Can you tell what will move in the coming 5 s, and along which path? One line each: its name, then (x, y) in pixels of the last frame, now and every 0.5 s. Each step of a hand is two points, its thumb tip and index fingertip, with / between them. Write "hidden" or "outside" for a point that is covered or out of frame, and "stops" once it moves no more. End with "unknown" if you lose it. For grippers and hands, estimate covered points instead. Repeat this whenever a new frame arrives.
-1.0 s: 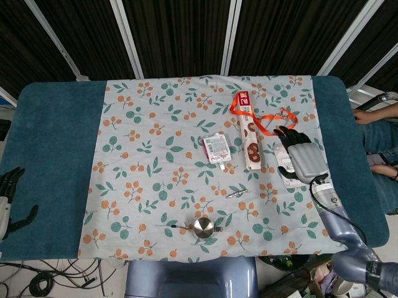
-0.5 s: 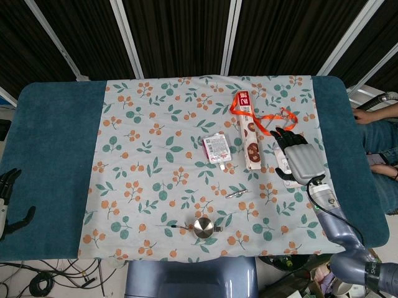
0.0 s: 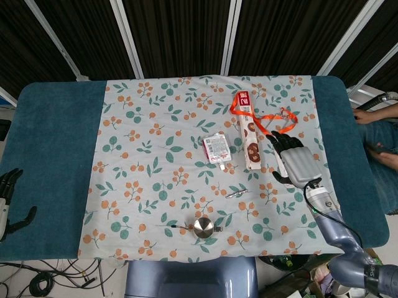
right robot hand: (274, 172)/(266, 135) (262, 185)/(252, 150) (247, 193)/(239, 170) (240, 197)/(234, 183) (241, 197)/(236, 186) (240, 196)/(237, 188) (239, 196)/(237, 189) stops

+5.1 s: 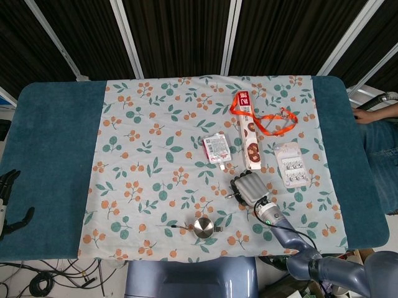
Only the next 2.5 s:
small silver metal tool: (236, 194) (237, 195) (237, 195) (244, 185) (248, 164) (242, 148)
right robot hand: (237, 196)/(236, 192) (237, 196)/(236, 192) (238, 197)/(237, 193) (245, 187)/(244, 183) (249, 166)/(248, 162) (243, 150)/(242, 146)

